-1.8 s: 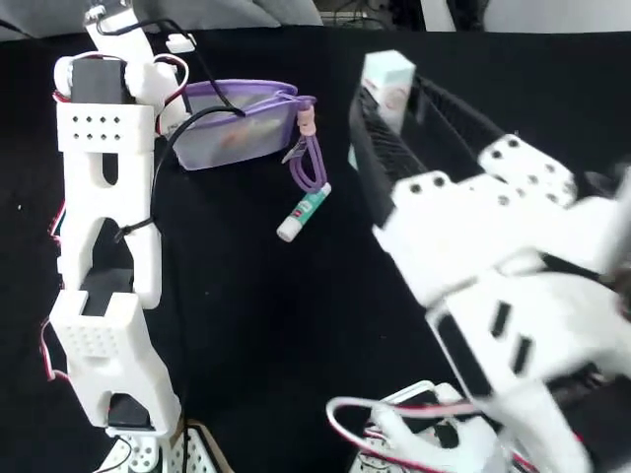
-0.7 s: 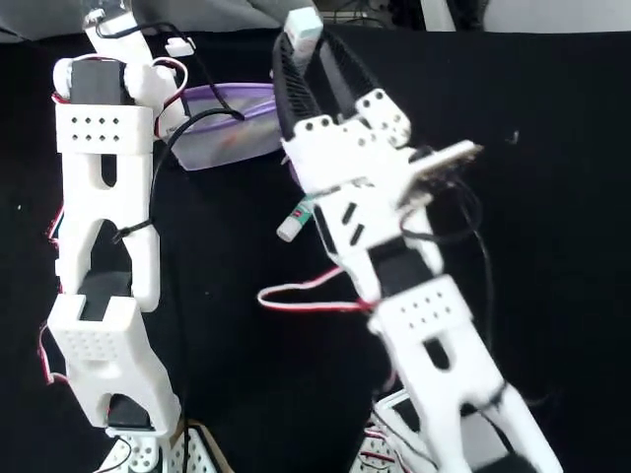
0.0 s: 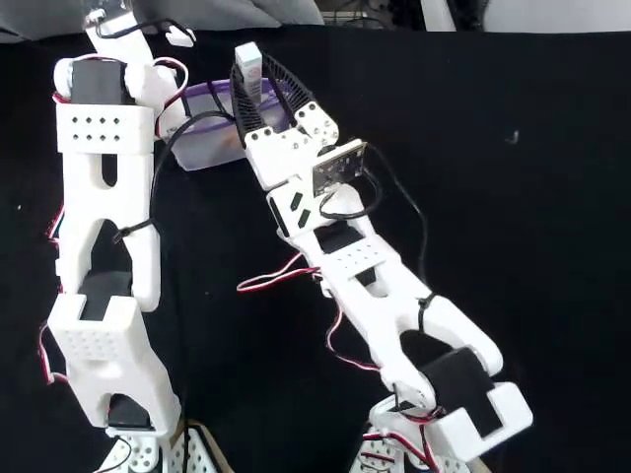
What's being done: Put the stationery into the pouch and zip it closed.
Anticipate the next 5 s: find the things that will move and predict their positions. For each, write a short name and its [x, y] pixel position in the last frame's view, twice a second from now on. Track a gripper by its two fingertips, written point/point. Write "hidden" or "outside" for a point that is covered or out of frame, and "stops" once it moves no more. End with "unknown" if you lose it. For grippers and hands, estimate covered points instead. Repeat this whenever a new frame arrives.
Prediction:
translucent mesh pouch with purple zipper: [230, 123] [225, 127] [223, 129] [220, 127] [211, 124] [201, 122] [193, 122] stops
white and mint eraser: [249, 75] [233, 97] [223, 110] hidden hidden hidden hidden hidden hidden hidden hidden
green and white glue stick: hidden hidden hidden hidden [304, 213] [304, 213] [304, 213] [304, 213] [312, 213] [327, 199] [334, 142]
left gripper: [169, 127]/[176, 123] [161, 127]/[169, 123] [156, 127]/[165, 122] [154, 127]/[163, 122] [147, 127]/[156, 122] [136, 126]/[145, 121] [128, 126]/[137, 121] stops
right gripper: [237, 63]/[262, 53] [219, 90]/[243, 77] [209, 106]/[237, 86] [234, 95]/[274, 67] [282, 108]/[326, 82] [313, 178]/[356, 157] [300, 193]/[340, 195] [298, 200]/[332, 210] [306, 197]/[327, 207] [321, 182]/[342, 190] [325, 129]/[349, 135]

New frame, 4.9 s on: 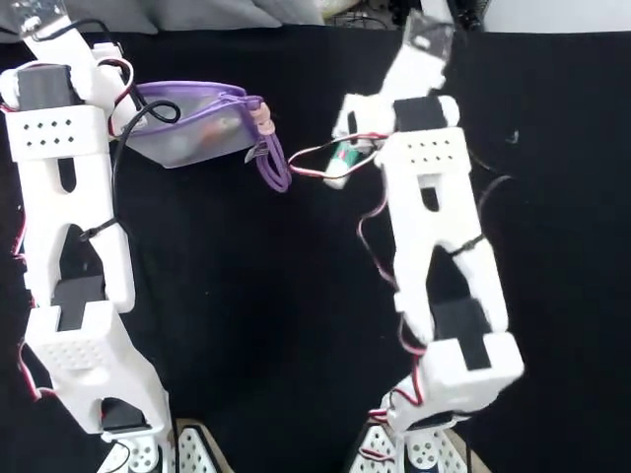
green and white glue stick: [347, 157] [280, 85] [270, 79] [227, 111] [197, 95] [187, 84] [190, 82] [193, 78] [204, 97] hidden hidden
right gripper: [340, 141]/[363, 150] [266, 84]/[295, 77] [250, 72]/[286, 59] [209, 107]/[242, 88] [179, 93]/[210, 70] [168, 84]/[199, 59] [172, 78]/[202, 57] [175, 73]/[203, 55] [181, 69]/[215, 43] [222, 48]/[262, 27] [272, 23]/[317, 10]

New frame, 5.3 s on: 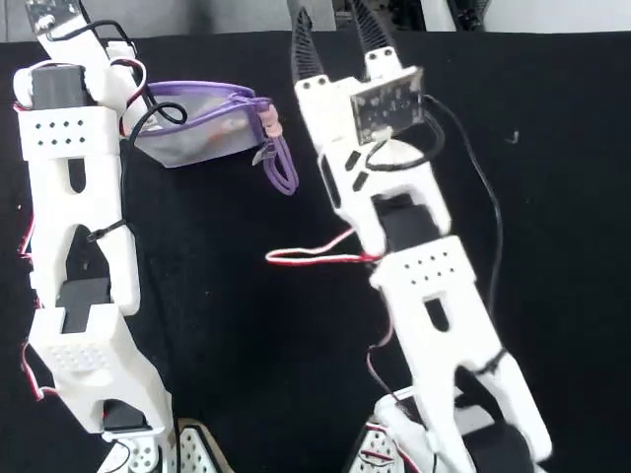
left gripper: [137, 126]/[147, 121] [137, 126]/[147, 121] [137, 126]/[147, 121] [137, 126]/[147, 121] [136, 126]/[146, 121] [137, 126]/[147, 121] [133, 130]/[150, 119] [126, 137]/[154, 117] [120, 142]/[158, 114] stops
right gripper: [302, 8]/[350, 0] [300, 73]/[345, 59] [266, 141]/[301, 122] [261, 125]/[292, 105] [257, 116]/[278, 101] [257, 106]/[272, 92] [260, 93]/[280, 79] [263, 81]/[293, 68] [266, 81]/[303, 69] [267, 121]/[301, 106] [245, 131]/[284, 105]

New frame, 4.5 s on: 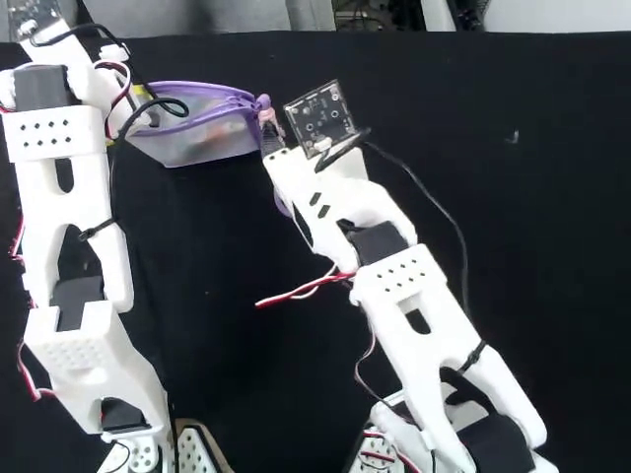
right gripper: [267, 121]/[301, 106] [245, 131]/[284, 105] [246, 127]/[286, 101] [246, 127]/[286, 102] [249, 126]/[287, 102] [259, 121]/[294, 96] [261, 122]/[283, 104] [260, 122]/[276, 111] [259, 127]/[289, 101] [254, 137]/[285, 110] [249, 141]/[278, 116]

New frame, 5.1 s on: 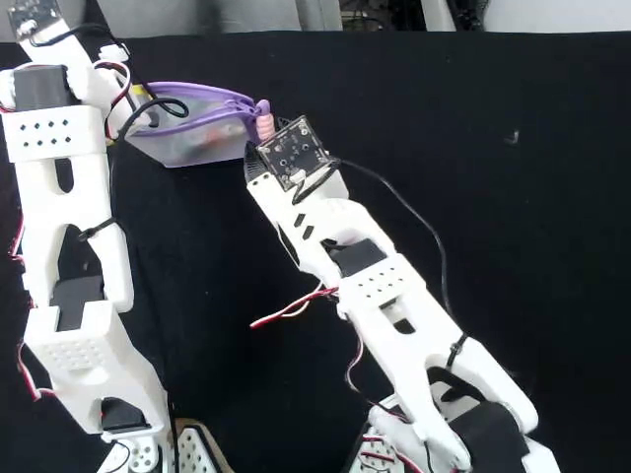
translucent mesh pouch with purple zipper: [193, 124] [193, 124] [194, 124] [194, 124] [194, 127] [195, 133] [198, 131] [209, 133] [193, 156] [164, 167] [154, 176]
left gripper: [120, 142]/[158, 112] [120, 142]/[158, 112] [118, 139]/[159, 107] [115, 137]/[160, 102] [115, 148]/[167, 117] [116, 169]/[178, 144] [133, 190]/[206, 174] [162, 208]/[240, 202] [160, 217]/[236, 214] [159, 211]/[228, 212] [140, 204]/[192, 198]
right gripper: [248, 141]/[277, 117] [246, 135]/[275, 111] [250, 134]/[273, 115] [254, 133]/[272, 118] [255, 127]/[271, 113] [253, 116]/[270, 103] [254, 102]/[271, 90] [248, 98]/[266, 87] [204, 152]/[221, 139] [179, 188]/[196, 174] [184, 200]/[200, 184]

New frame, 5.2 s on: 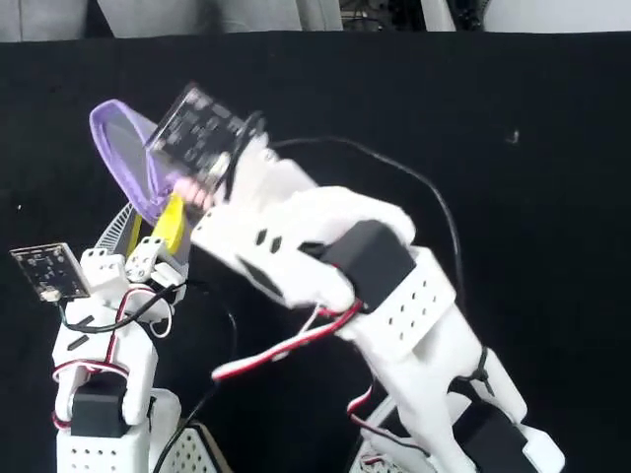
translucent mesh pouch with purple zipper: [150, 179] [181, 183] [213, 202] [213, 201] [217, 202] [227, 208] [225, 208] [223, 205] [222, 207] [217, 208] [213, 210]
green and white glue stick: hidden [187, 193] [212, 213] [212, 213] [213, 213] hidden hidden hidden hidden hidden hidden
left gripper: [133, 201]/[177, 192] [145, 202]/[168, 191] [175, 207]/[198, 203] [179, 204]/[200, 200] [188, 203]/[208, 202] [204, 209]/[225, 214] [200, 209]/[221, 213] [198, 207]/[220, 210] [195, 211]/[218, 211] [188, 215]/[210, 214] [184, 220]/[205, 219]
right gripper: [185, 204]/[201, 188] [193, 161]/[210, 149] [215, 136]/[232, 125] [223, 122]/[240, 106] [243, 105]/[258, 88] [290, 75]/[306, 66] [274, 167]/[304, 151] [258, 206]/[295, 184] [232, 224]/[270, 192] [219, 224]/[254, 180] [213, 229]/[244, 184]

